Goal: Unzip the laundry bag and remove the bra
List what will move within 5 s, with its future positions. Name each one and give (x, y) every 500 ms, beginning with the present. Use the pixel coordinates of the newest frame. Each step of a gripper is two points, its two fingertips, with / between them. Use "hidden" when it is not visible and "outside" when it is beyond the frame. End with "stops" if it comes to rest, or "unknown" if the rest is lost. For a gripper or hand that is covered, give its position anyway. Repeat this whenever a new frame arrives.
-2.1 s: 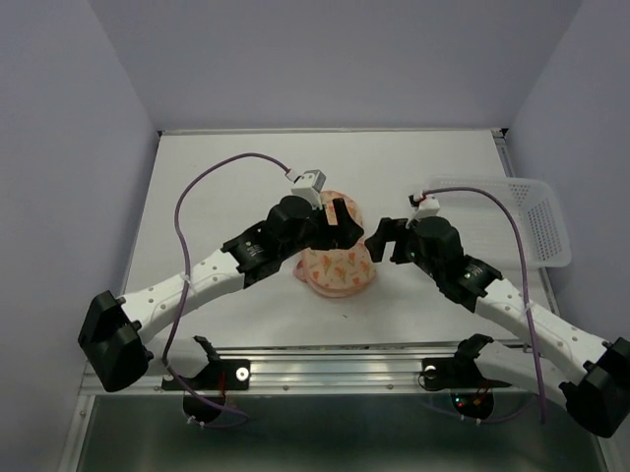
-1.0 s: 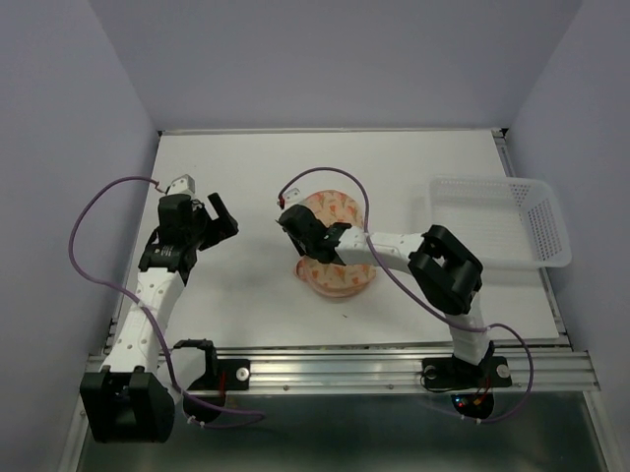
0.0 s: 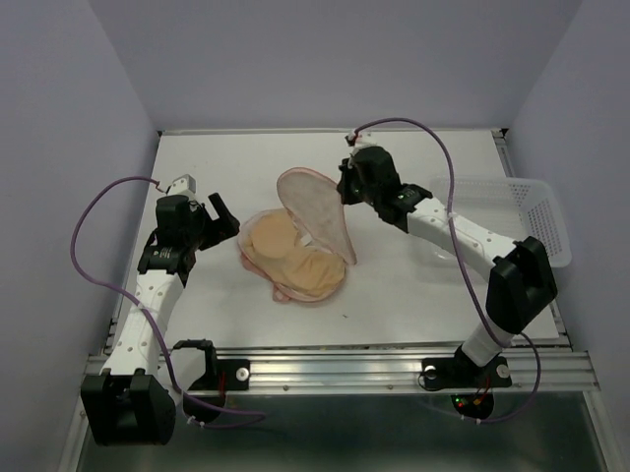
pink patterned laundry bag: (300, 240) (318, 246) (318, 247) (318, 247) (315, 247) (319, 252) (326, 259) (326, 259) (324, 260) stops
beige bra: (292, 257) (292, 259) (292, 259) (292, 259) (291, 260) (294, 264) (299, 267) (299, 267) (298, 268) (297, 271) (315, 232)
robot's right gripper: (338, 187)/(338, 187) (362, 196)/(387, 194) (318, 200)/(340, 193) (289, 228)/(305, 222) (283, 231)/(295, 226) (308, 241)/(321, 238) (306, 226)/(323, 222) (294, 228)/(313, 223) (295, 230)/(308, 225) (299, 231)/(299, 231) (311, 185)/(311, 185)

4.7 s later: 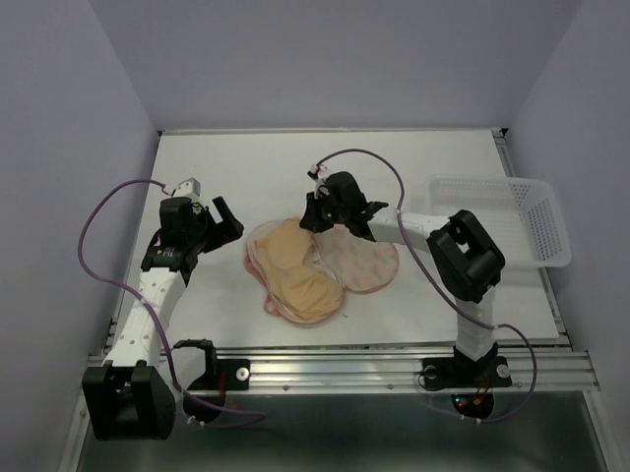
pink patterned laundry bag: (321, 262) (321, 261) (321, 261) (321, 261) (321, 261) (321, 261) (321, 261) (324, 259) (341, 244) (361, 224) (367, 218)
beige bra: (296, 271) (331, 209) (424, 189) (470, 225) (481, 237) (487, 240) stops
robot's right gripper: (300, 225)/(300, 225) (335, 165)/(335, 165) (460, 133)/(460, 133) (535, 198)/(535, 198) (511, 204)/(530, 230) (470, 155)/(500, 170) (358, 214)/(381, 210) (372, 222)/(380, 220) (391, 201)/(391, 201) (375, 168)/(375, 168) (337, 220)/(359, 207)

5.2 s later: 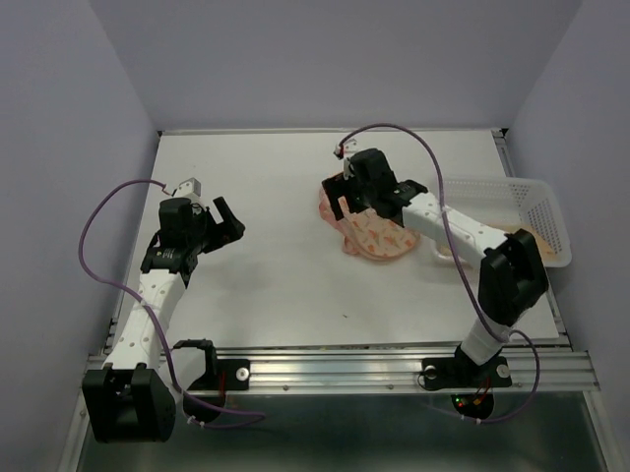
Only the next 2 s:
robot's left gripper: (215, 237)/(243, 226) (184, 194)/(217, 182) (124, 225)/(165, 208) (128, 254)/(167, 237) (134, 258)/(172, 241)
robot's right gripper: (334, 205)/(362, 191) (418, 154)/(460, 155) (517, 202)/(562, 203) (532, 239)/(576, 237) (515, 241)/(559, 239)

